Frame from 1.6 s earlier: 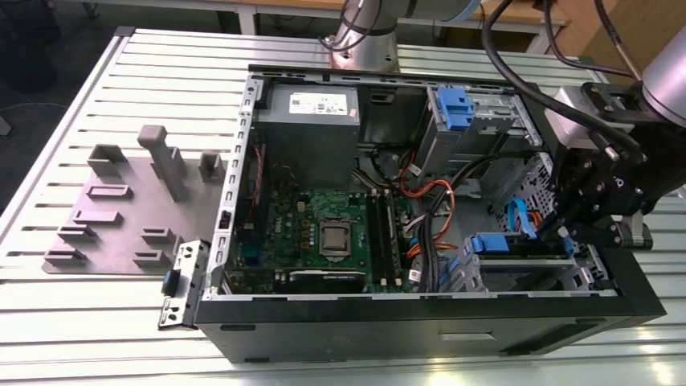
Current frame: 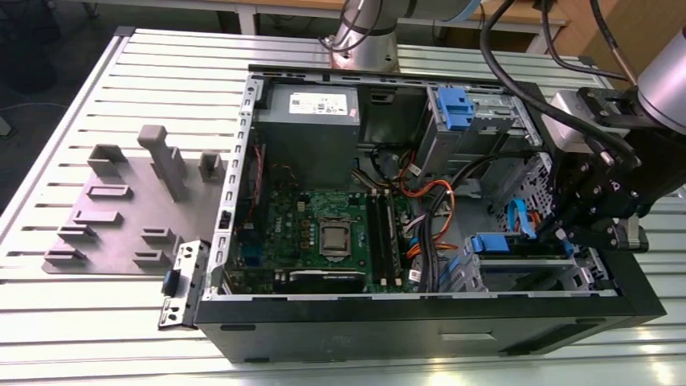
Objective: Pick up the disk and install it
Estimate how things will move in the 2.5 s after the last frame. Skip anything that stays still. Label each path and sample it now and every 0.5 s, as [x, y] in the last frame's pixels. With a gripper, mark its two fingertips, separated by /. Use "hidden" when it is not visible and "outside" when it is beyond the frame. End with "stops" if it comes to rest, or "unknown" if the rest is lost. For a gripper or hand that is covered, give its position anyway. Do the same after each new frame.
gripper: [548, 235]/[550, 239] [548, 235]/[550, 240] [548, 235]/[550, 240] [546, 232]/[551, 244] [549, 226]/[556, 242] [558, 218]/[565, 234]

